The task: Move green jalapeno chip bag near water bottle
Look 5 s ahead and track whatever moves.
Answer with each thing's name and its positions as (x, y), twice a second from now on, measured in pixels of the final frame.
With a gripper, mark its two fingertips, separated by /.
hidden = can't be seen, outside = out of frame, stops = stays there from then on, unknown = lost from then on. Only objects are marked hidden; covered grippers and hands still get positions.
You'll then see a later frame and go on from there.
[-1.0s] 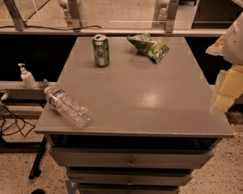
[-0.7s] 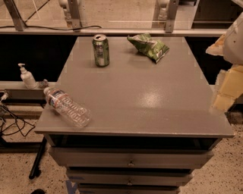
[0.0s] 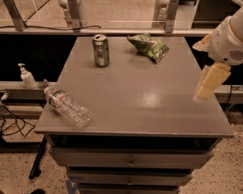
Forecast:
green jalapeno chip bag: (149, 47) (149, 47) (149, 47) (149, 47) (149, 47) (148, 47) (143, 46) (144, 47) (147, 50) (147, 60) (145, 73)
robot gripper with yellow fingers: (193, 47)/(197, 101) (187, 40)/(184, 87) (180, 33)/(172, 73) (174, 30)/(161, 63) (167, 32)/(153, 60) (159, 41)/(150, 58) (153, 47)/(152, 50) (156, 44)/(156, 46) (160, 43)/(160, 45) (161, 51)/(161, 54) (160, 63)/(161, 66)

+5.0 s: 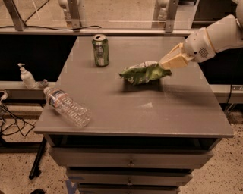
green jalapeno chip bag: (145, 73) (138, 80) (129, 90) (119, 100) (114, 103) (111, 104) (110, 104) (111, 106) stops
clear plastic water bottle: (68, 107) (68, 107) (68, 107) (68, 107) (65, 109) (63, 111) (64, 111) (65, 110) stops
robot gripper with yellow fingers: (160, 63)/(161, 66) (154, 67)/(155, 71) (145, 75)/(147, 79) (135, 84)/(137, 88) (130, 89)/(132, 94) (128, 91)/(130, 96) (128, 92)/(130, 97) (130, 82)/(136, 110) (136, 72)/(145, 117) (158, 53)/(162, 98) (180, 34)/(179, 79)

